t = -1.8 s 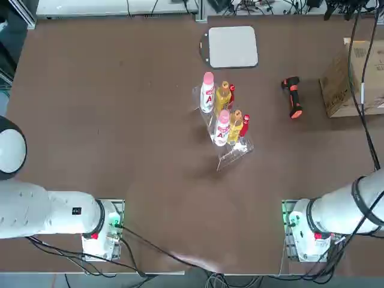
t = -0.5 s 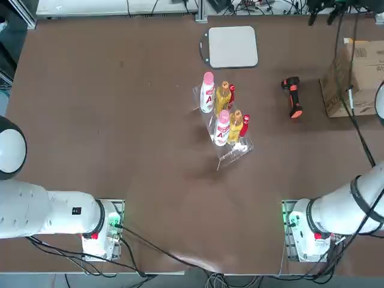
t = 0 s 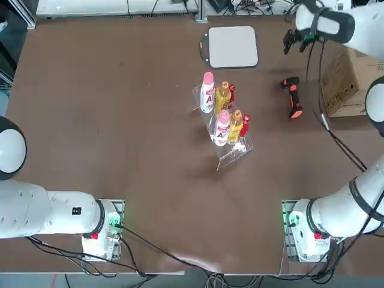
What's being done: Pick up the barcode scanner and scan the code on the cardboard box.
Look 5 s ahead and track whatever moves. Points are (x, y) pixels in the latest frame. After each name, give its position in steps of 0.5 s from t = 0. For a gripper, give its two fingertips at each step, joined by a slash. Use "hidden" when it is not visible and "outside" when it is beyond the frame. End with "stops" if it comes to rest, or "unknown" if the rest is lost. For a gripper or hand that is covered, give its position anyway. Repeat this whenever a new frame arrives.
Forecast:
black and orange barcode scanner: (293, 97) (293, 97) (293, 97) (293, 97) (293, 97) (293, 97) (293, 97) (293, 96) (292, 96) (292, 96) (301, 84)
right gripper: (286, 54)/(301, 52) (287, 74)/(302, 73) (286, 82)/(300, 81) (285, 87)/(300, 87) (286, 90)/(301, 90) (286, 91)/(301, 91) (285, 92)/(300, 91) (285, 92)/(299, 91) (286, 92)/(298, 91) (286, 92)/(297, 91) (295, 80)/(306, 78)

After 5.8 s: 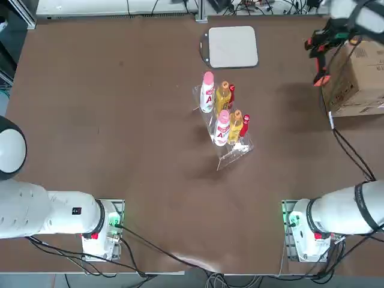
black and orange barcode scanner: (319, 59) (369, 51) (375, 56) (368, 55) (367, 56) (369, 58) (371, 59) (371, 51) (343, 40) (299, 49) (295, 63)
right gripper: (311, 56)/(324, 54) (361, 47)/(374, 46) (366, 53)/(380, 51) (360, 53)/(374, 50) (359, 54)/(372, 51) (361, 57)/(374, 54) (363, 58)/(376, 55) (362, 49)/(376, 46) (335, 37)/(349, 35) (292, 46)/(304, 44) (288, 60)/(300, 58)

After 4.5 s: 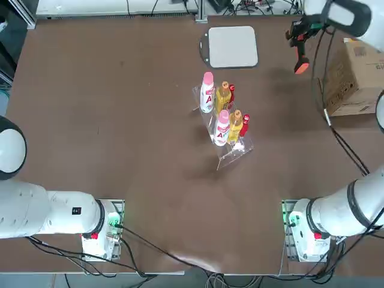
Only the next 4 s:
black and orange barcode scanner: (299, 49) (295, 63) (291, 77) (288, 84) (287, 85) stops
right gripper: (292, 46)/(304, 44) (288, 60)/(300, 58) (284, 74)/(296, 72) (282, 79)/(294, 77) (280, 77)/(294, 75) (279, 75)/(294, 73) (287, 54)/(303, 53) (309, 26)/(328, 27) outside

